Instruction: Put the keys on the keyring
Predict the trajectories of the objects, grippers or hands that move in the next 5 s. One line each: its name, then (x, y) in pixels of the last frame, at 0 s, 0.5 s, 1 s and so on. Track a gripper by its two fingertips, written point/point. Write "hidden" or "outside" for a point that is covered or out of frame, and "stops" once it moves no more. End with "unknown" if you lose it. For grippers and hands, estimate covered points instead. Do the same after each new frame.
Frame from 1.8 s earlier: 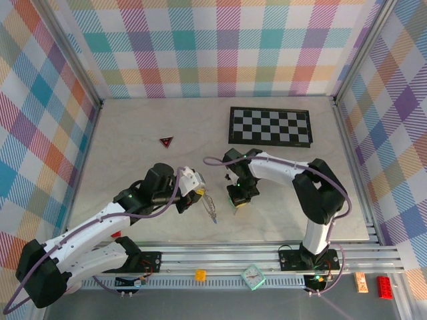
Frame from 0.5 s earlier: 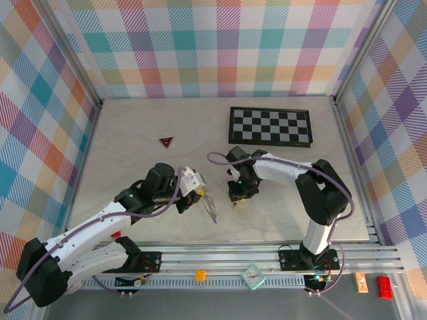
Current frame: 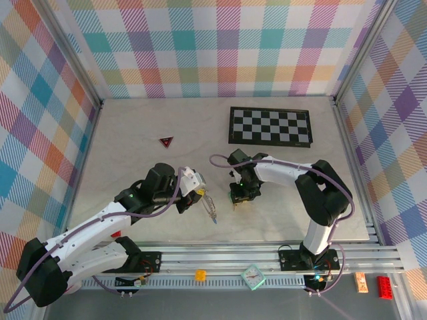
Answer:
green key: (232, 198) hidden hidden hidden (232, 197) (232, 197) (232, 197) hidden hidden (232, 189) (224, 191)
robot's right gripper: (236, 202)/(240, 202) (234, 202)/(238, 202) (235, 202)/(237, 202) (235, 201)/(236, 201) (237, 201)/(237, 201) (236, 202)/(238, 202) (236, 203)/(238, 202) (236, 203)/(238, 203) (237, 204)/(237, 204) (234, 189)/(234, 189) (228, 188)/(228, 188)

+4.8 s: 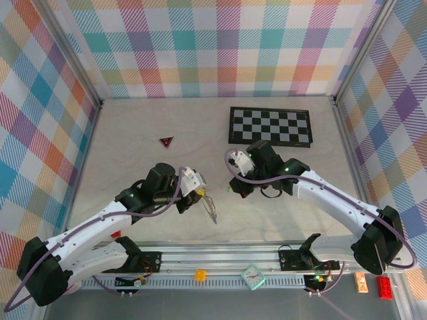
green key: (229, 190) (218, 192) (210, 192) (209, 192) (207, 191) hidden hidden hidden hidden hidden hidden
robot's right gripper: (231, 185)/(231, 185) (219, 188)/(219, 188) (211, 196)/(211, 196) (209, 195)/(209, 195) (209, 193)/(209, 193) (209, 193)/(209, 193) (208, 194)/(208, 194) (208, 194)/(208, 194) (220, 190)/(220, 190) (214, 190)/(214, 190) (212, 192)/(212, 192)

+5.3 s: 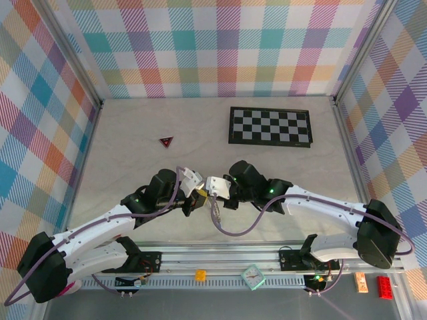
blue key: (220, 224) (217, 223) (211, 221) (218, 222) (224, 220) (225, 219) (225, 221) (223, 224) (218, 226) (213, 228) (213, 231)
robot's right gripper: (212, 194)/(212, 194) (213, 195)/(213, 195) (214, 196)/(214, 196) (215, 191)/(215, 191) (214, 192)/(214, 192) (214, 193)/(214, 193) (214, 194)/(214, 194) (214, 199)/(214, 199) (217, 207)/(218, 199) (228, 202)/(228, 199) (222, 205)/(222, 200)

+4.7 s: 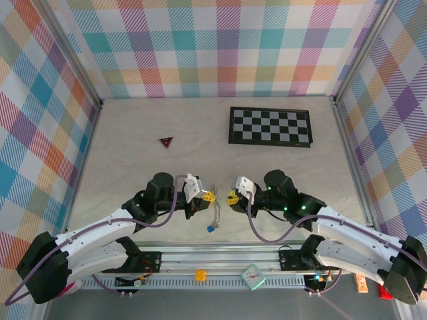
blue key: (211, 229) (214, 233) (216, 236) (216, 236) (216, 235) (216, 236) (217, 236) (217, 238) (213, 236) (213, 233) (222, 236)
green key: (225, 201) (221, 204) (219, 205) (219, 206) (219, 206) (219, 207) (219, 208) (219, 209) (221, 210) stops
robot's right gripper: (227, 202)/(228, 198) (219, 205)/(220, 201) (218, 203)/(219, 200) (218, 203)/(218, 203) (219, 203)/(219, 203) (219, 205)/(219, 201) (218, 205)/(218, 201) (216, 205)/(216, 205) (218, 205)/(218, 205) (218, 205)/(218, 198) (224, 211)/(226, 204)

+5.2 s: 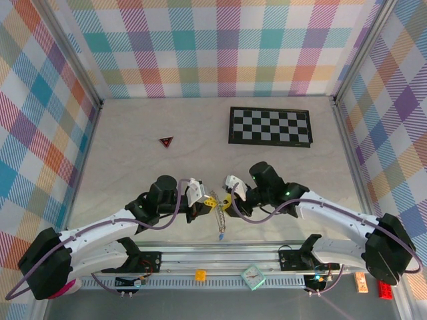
blue key: (221, 237) (209, 231) (222, 233) (218, 235) (213, 236) (221, 235) (225, 235) (219, 236) (212, 236) (211, 233) (218, 231)
robot's right gripper: (222, 210)/(224, 203) (224, 207)/(224, 207) (224, 209)/(226, 203) (224, 205)/(225, 199) (221, 207)/(221, 204) (220, 202)/(220, 202) (219, 203)/(219, 203) (221, 205)/(222, 199) (218, 204)/(219, 201) stops

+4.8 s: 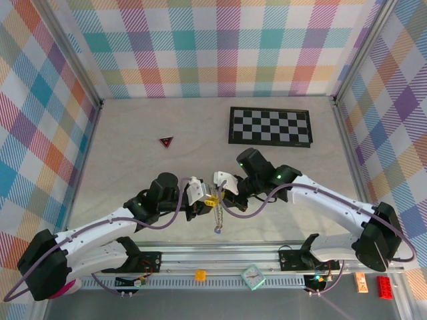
blue key: (218, 230) (218, 233) (220, 234) (223, 232) (225, 231) (217, 235) (214, 235) (220, 232) (227, 233) (225, 233) (222, 233)
robot's right gripper: (217, 202)/(217, 202) (221, 205)/(222, 199) (221, 205)/(222, 201) (221, 204)/(221, 204) (223, 203)/(224, 198) (219, 204)/(220, 201) (221, 203)/(221, 203) (220, 203)/(220, 203) (224, 204)/(225, 198) (222, 204)/(223, 200) (222, 202)/(222, 202)

